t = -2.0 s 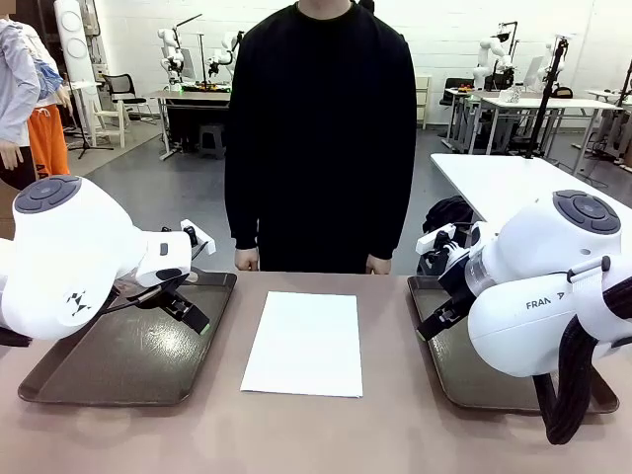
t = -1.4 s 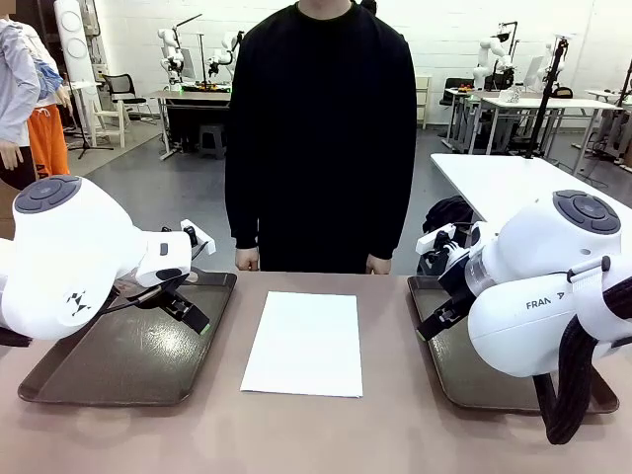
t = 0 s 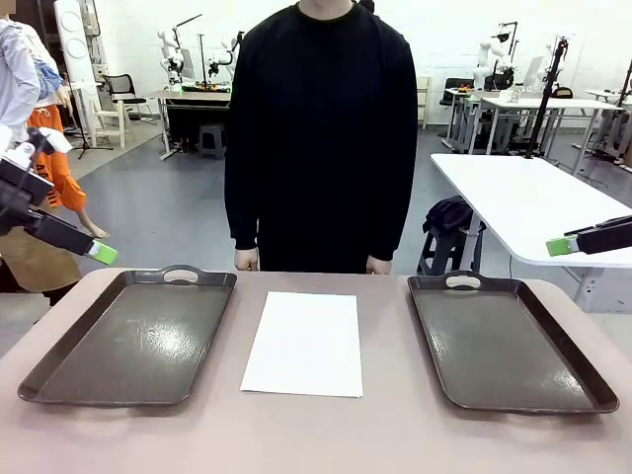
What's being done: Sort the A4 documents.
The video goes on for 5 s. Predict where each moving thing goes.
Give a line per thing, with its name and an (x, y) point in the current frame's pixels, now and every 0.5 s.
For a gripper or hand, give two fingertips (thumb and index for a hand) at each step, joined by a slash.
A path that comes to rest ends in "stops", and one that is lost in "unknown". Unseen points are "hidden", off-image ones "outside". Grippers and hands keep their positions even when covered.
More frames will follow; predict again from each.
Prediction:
white A4 paper sheet: (307, 342) (307, 342) (307, 342) (307, 342) (307, 342) (307, 341) (306, 340) (305, 339) (304, 337) (307, 328) (314, 309)
hand on the left: (254, 271)/(248, 274) (254, 271)/(248, 274) (255, 271)/(249, 274) (251, 260)/(249, 265) (251, 253)/(252, 261) (277, 286)/(265, 296) (278, 290)/(268, 294) (273, 287)/(266, 290) (268, 284)/(264, 286) (265, 281)/(263, 283) (268, 272)/(266, 276)
hand on the right: (368, 274)/(374, 276) (368, 274)/(375, 276) (368, 274)/(375, 276) (366, 263)/(369, 267) (360, 253)/(359, 262) (344, 271)/(353, 292) (339, 267)/(345, 290) (340, 266)/(345, 289) (341, 265)/(344, 287) (346, 263)/(349, 282) (353, 258)/(357, 272)
robot's left gripper: (114, 259)/(92, 247) (102, 255)/(83, 244) (104, 262)/(85, 251) stops
robot's right gripper: (566, 242)/(548, 249) (554, 256)/(539, 266) (549, 264)/(534, 275) stops

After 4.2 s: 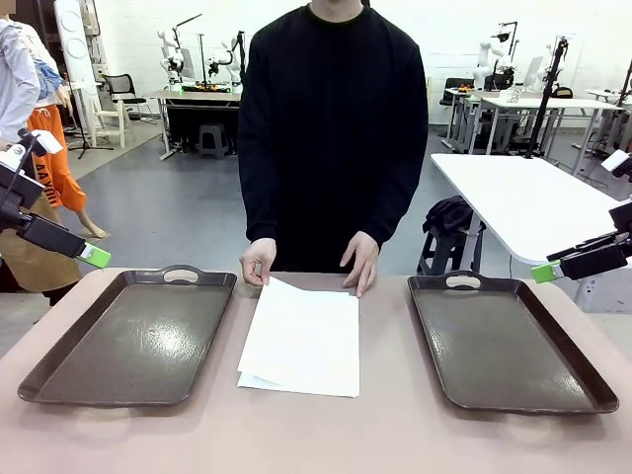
white A4 paper sheet: (304, 337) (309, 323) (317, 297) (326, 269) (335, 246) (335, 244) (326, 245) (329, 242) (328, 240) (326, 240) (334, 240)
hand on the left: (266, 283)/(263, 284) (264, 280)/(263, 283) (272, 265)/(270, 269) (281, 247)/(278, 252) (290, 233)/(286, 238) (291, 233)/(286, 238) (288, 232)/(283, 237) (287, 229)/(284, 235) (261, 231)/(258, 239) (178, 253)/(150, 265) (175, 261)/(147, 277)
hand on the right: (342, 265)/(344, 286) (349, 262)/(352, 280) (355, 254)/(361, 266) (360, 244)/(369, 251) (365, 236)/(377, 239) (365, 235)/(377, 238) (360, 235)/(373, 237) (362, 233)/(375, 235) (363, 231)/(376, 233) (361, 231)/(375, 234) (368, 230)/(382, 232)

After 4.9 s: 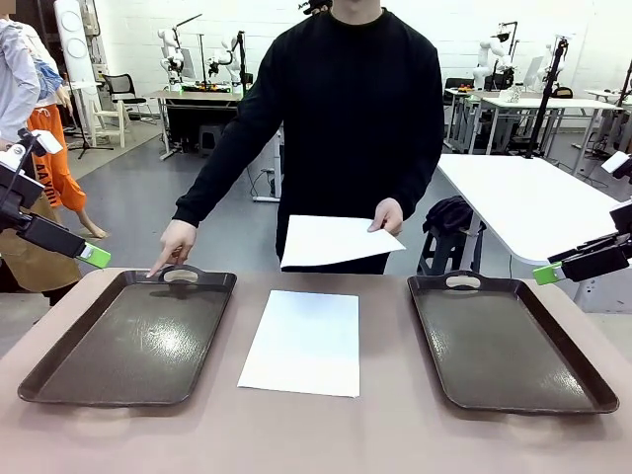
white A4 paper sheet: (335, 240) (331, 239) (327, 237) (323, 236) (321, 234) (320, 236) (320, 238) (320, 239) (320, 240) (324, 248) (320, 258)
hand on the right: (369, 230)/(383, 232) (364, 228)/(379, 230) (359, 227)/(374, 228) (355, 225)/(370, 226) (353, 224)/(368, 226) (353, 226)/(368, 228) (354, 227)/(369, 229) (354, 228)/(369, 230) (354, 228)/(369, 230) (355, 225)/(371, 228) (362, 235)/(371, 241)
robot's left gripper: (105, 262)/(85, 251) (106, 262)/(86, 251) (172, 267)/(150, 274) (241, 241)/(222, 265) (269, 225)/(253, 256) (291, 222)/(279, 258) (295, 223)/(289, 253) (298, 236)/(296, 245) (296, 239)/(296, 241) stops

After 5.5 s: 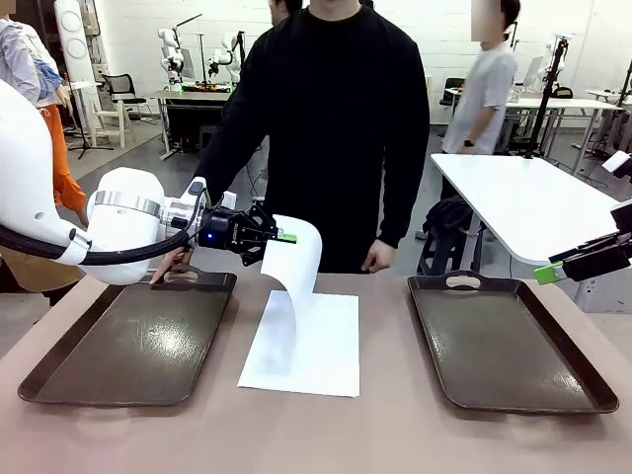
white A4 paper sheet: (299, 267) (300, 267) (302, 267) (293, 269) (261, 283) (226, 306) (206, 315) (187, 317) (168, 319) (155, 323) (153, 325)
hand on the left: (178, 266)/(151, 283) (180, 264)/(153, 282) (181, 263)/(154, 280) (182, 262)/(156, 276) (186, 259)/(161, 274) (189, 255)/(165, 272) (192, 251)/(168, 269) (195, 249)/(171, 268) (198, 248)/(174, 266) (201, 245)/(177, 262) (224, 254)/(211, 257)
hand on the right: (362, 269)/(371, 272) (366, 271)/(374, 273) (371, 271)/(378, 274) (376, 270)/(381, 273) (378, 270)/(383, 273) (376, 270)/(381, 272) stops
robot's left gripper: (296, 242)/(296, 242) (296, 242)/(296, 242) (296, 242)/(296, 242) (295, 242)/(295, 242) (258, 246)/(258, 246) (224, 273)/(224, 273) (196, 288)/(196, 288) (150, 287)/(150, 287) (148, 301)/(147, 301) (138, 295)/(138, 296) (141, 300)/(139, 301)

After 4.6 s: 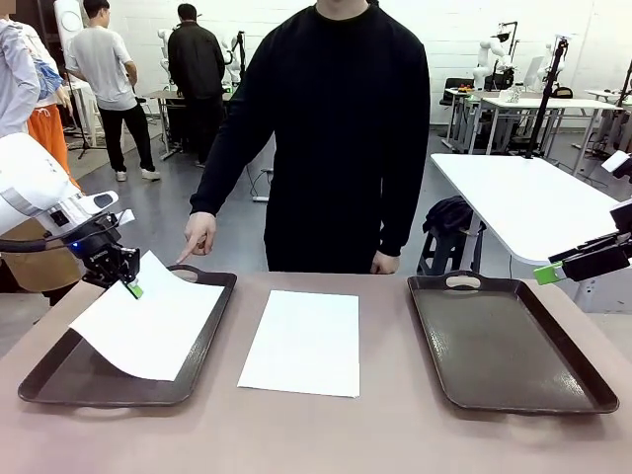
hand on the left: (201, 245)/(178, 262) (229, 256)/(219, 256) (250, 261)/(241, 262) (262, 262)/(255, 263) stops
robot's left gripper: (138, 295)/(138, 296) (142, 300)/(136, 302) (142, 295)/(126, 302) (136, 286)/(101, 299) (136, 287)/(99, 301) (137, 287)/(100, 301) (137, 287)/(100, 301) (137, 287)/(100, 301) (157, 234)/(124, 239) (152, 207)/(128, 209) (105, 205)/(94, 202)

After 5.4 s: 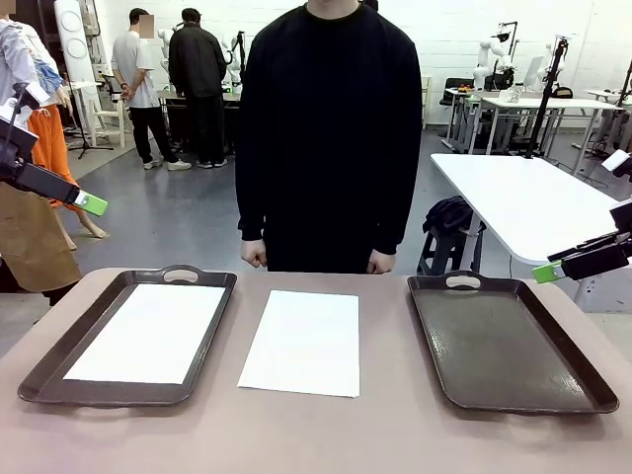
white A4 paper sheet: (306, 342) (306, 342) (306, 342) (306, 342) (306, 341) (305, 340) (305, 330) (312, 284) (314, 248) (322, 238) (337, 240)
hand on the left: (265, 265)/(258, 267) (265, 267)/(257, 270) (265, 270)/(257, 273) (267, 273)/(262, 279) (270, 279)/(265, 284) (273, 288)/(266, 289) (276, 288)/(269, 286) (281, 254)/(274, 256) (283, 231)/(277, 235) (287, 228)/(281, 231) (294, 228)/(288, 233)
hand on the right: (368, 272)/(375, 274) (371, 273)/(378, 275) (373, 274)/(380, 276) (364, 269)/(372, 272) (355, 268)/(363, 276) (346, 269)/(354, 286) (339, 265)/(347, 288) (342, 245)/(351, 254) (347, 230)/(356, 233) (359, 227)/(370, 230) (369, 226)/(380, 229)

